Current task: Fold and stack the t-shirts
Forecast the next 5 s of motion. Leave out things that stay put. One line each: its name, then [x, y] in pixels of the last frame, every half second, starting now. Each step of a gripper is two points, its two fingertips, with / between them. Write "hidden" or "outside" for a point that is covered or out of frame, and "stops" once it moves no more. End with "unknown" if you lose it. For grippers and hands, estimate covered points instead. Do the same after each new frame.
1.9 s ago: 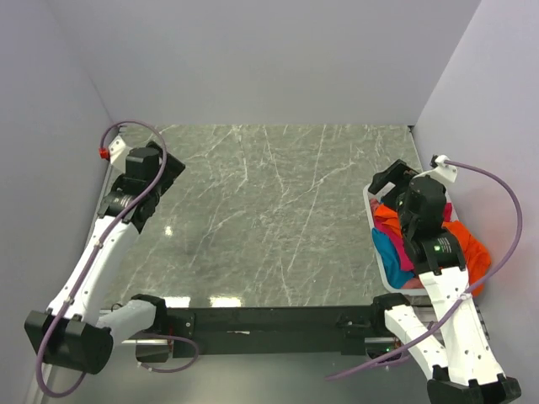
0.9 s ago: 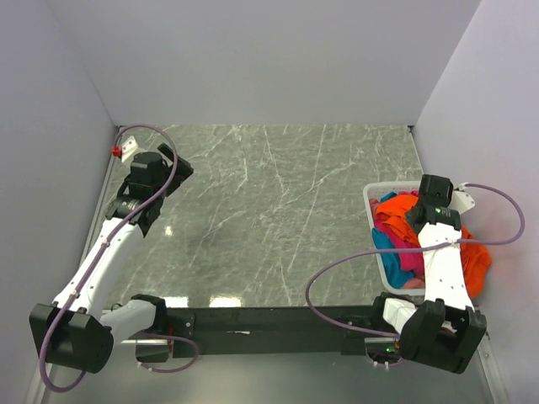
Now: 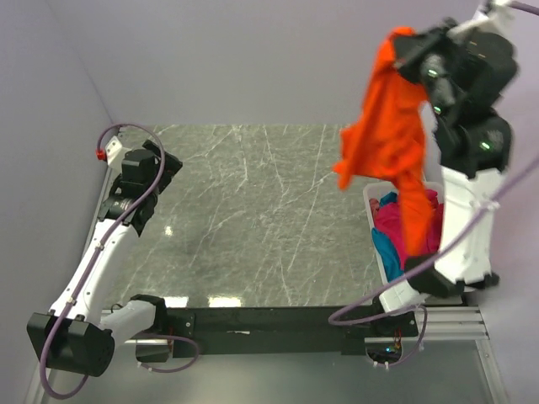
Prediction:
orange t-shirt: [390, 135] [240, 146] [242, 209] [242, 210] [243, 208] [243, 196] [237, 174] [215, 198] [241, 210] [253, 215] [253, 215]
robot's left gripper: [155, 181]/[174, 158] [144, 184]/[161, 159] [178, 212]/[197, 191] [190, 259]/[211, 240] [209, 245]/[209, 245] [202, 210]/[202, 210] [129, 143]/[129, 143] [105, 103]/[105, 103] [163, 124]/[182, 107] [170, 172]/[191, 155] [186, 205]/[208, 189]
robot's right gripper: [395, 39]/[395, 39] [284, 111]/[284, 111] [313, 198]/[330, 201] [315, 201]/[330, 205] [311, 211]/[322, 213] [308, 209]/[308, 209] [325, 144]/[325, 144] [344, 131]/[344, 131] [302, 135]/[310, 137] [297, 167]/[319, 172] [301, 207]/[322, 213]

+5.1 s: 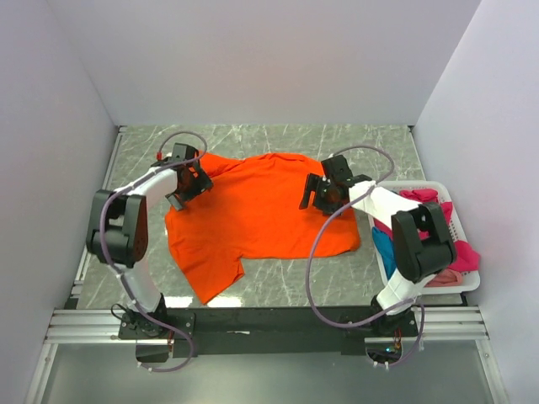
orange t-shirt: [253, 215] [241, 202] [237, 191] [237, 191] [237, 191] [237, 191] [238, 192] [238, 193] [238, 189] [232, 174] [213, 224]
robot's left gripper: [186, 206]/[208, 190] [175, 183]/[193, 166] [172, 171]/[192, 154] [177, 249]/[197, 227] [175, 271]/[189, 254] [181, 260]/[181, 260] [162, 253]/[162, 253] [165, 253]/[165, 253] [159, 225]/[159, 225] [98, 140]/[98, 140] [16, 117]/[16, 117]
robot's right gripper: [300, 208]/[321, 213] [276, 189]/[296, 194] [277, 166]/[299, 170] [311, 190]/[335, 199] [313, 200]/[337, 209] [316, 207]/[340, 217] [318, 226]/[337, 233] [322, 231]/[330, 234] [328, 223]/[328, 223] [367, 158]/[367, 158] [412, 173]/[412, 173]

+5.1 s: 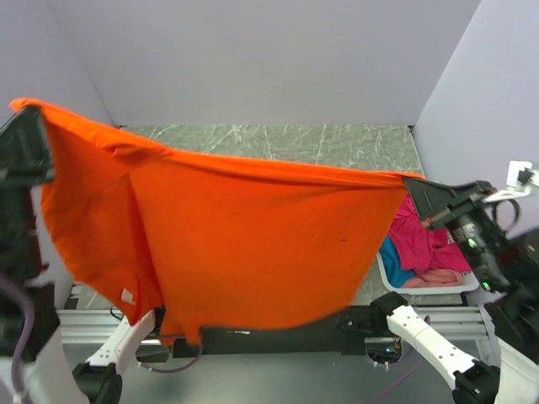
orange t-shirt: [211, 231] [253, 219] [247, 215] [246, 216] [247, 219] [248, 222] [248, 226] [248, 227] [248, 227] [245, 227] [242, 220]
robot's left gripper: [35, 96]/[35, 96] [174, 111]/[174, 111] [196, 139]/[196, 139] [190, 149]/[190, 149] [181, 169]/[181, 169] [179, 188]/[179, 188] [179, 211]/[179, 211] [170, 241]/[188, 218] [175, 191]/[193, 170] [167, 195]/[182, 175] [164, 191]/[179, 171]
robot's right gripper: [404, 171]/[404, 171] [346, 157]/[346, 157] [327, 159]/[327, 159] [327, 158]/[327, 158] [330, 159]/[330, 159] [335, 165]/[335, 165] [337, 176]/[337, 176] [329, 189]/[347, 196] [309, 170]/[328, 176] [310, 177]/[328, 183] [310, 174]/[328, 182]

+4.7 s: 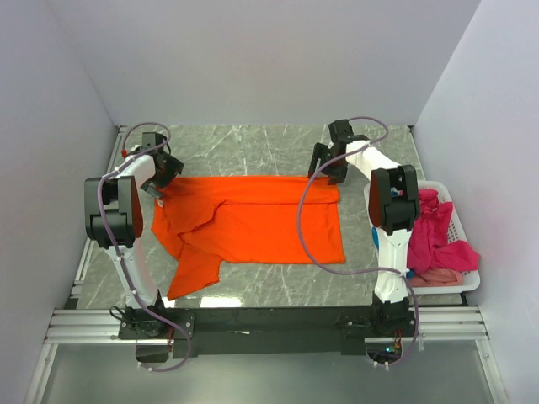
orange t-shirt: [243, 226] [241, 216] [239, 210] [239, 209] [239, 208] [242, 214] stops
robot's left gripper: [163, 195]/[178, 175] [167, 181]/[182, 161] [170, 166]/[185, 147] [168, 240]/[183, 215] [180, 259]/[198, 237] [192, 276]/[214, 256] [167, 248]/[186, 223] [163, 250]/[171, 237] [171, 239]/[171, 239] [171, 239]/[171, 239] [165, 241]/[165, 241]
robot's right gripper: [310, 177]/[328, 183] [312, 166]/[330, 175] [317, 147]/[333, 155] [297, 181]/[317, 185] [297, 202]/[317, 207] [297, 205]/[317, 209] [278, 215]/[298, 214] [201, 250]/[215, 240] [210, 259]/[221, 252] [210, 263]/[216, 259] [226, 266]/[226, 266]

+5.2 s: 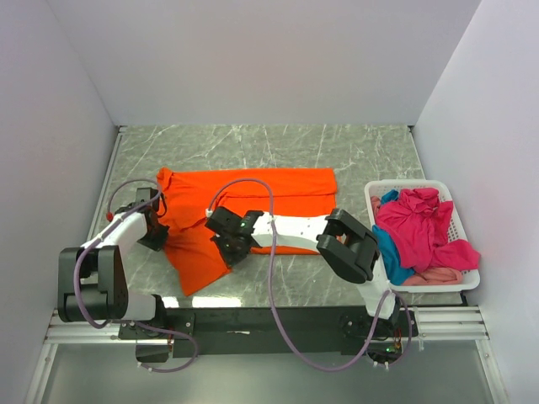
orange t-shirt: [241, 220] [239, 225] [241, 226] [238, 226] [238, 216] [236, 204] stops
robot's left gripper: [161, 246]/[161, 246] [151, 265]/[158, 255] [148, 234]/[165, 209] [169, 207]/[187, 188] [174, 185]/[193, 168] [175, 168]/[194, 152] [165, 232]/[184, 209] [171, 275]/[182, 259] [177, 269]/[177, 269] [183, 258]/[183, 258] [184, 246]/[184, 246]
robot's right gripper: [229, 266]/[229, 266] [225, 273]/[227, 272] [234, 227]/[253, 222] [298, 186]/[317, 189] [304, 173]/[322, 177] [315, 159]/[333, 164] [304, 166]/[324, 170] [307, 188]/[327, 193] [311, 220]/[332, 225] [317, 240]/[334, 244] [321, 241]/[327, 243]

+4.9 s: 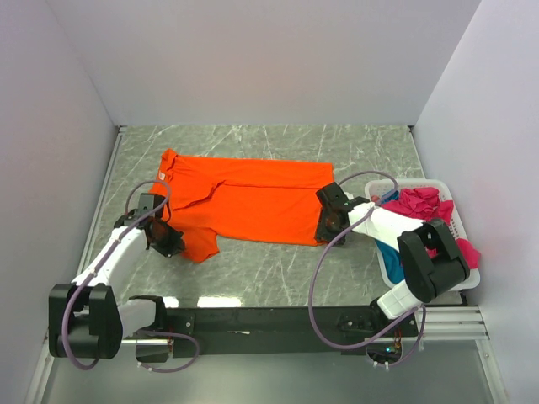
orange t-shirt: [238, 202] [239, 201] [238, 198] [236, 190] [237, 186] [237, 184] [237, 184] [237, 183] [248, 181] [271, 183] [278, 187]
robot's left gripper: [184, 249]/[184, 249] [188, 237]/[188, 237] [186, 209]/[186, 209] [179, 185]/[179, 185] [180, 165]/[180, 165] [179, 158]/[179, 158] [171, 162]/[188, 143] [178, 183]/[196, 164] [196, 161]/[213, 146] [235, 146]/[252, 133] [244, 143]/[260, 130]
robot's right gripper: [319, 241]/[329, 243] [322, 238]/[322, 238] [316, 219]/[316, 219] [319, 199]/[319, 199] [322, 191]/[322, 191] [323, 182]/[323, 182] [320, 175]/[336, 179] [301, 175]/[317, 178] [297, 198]/[312, 201] [243, 287]/[256, 279] [279, 222]/[296, 220]

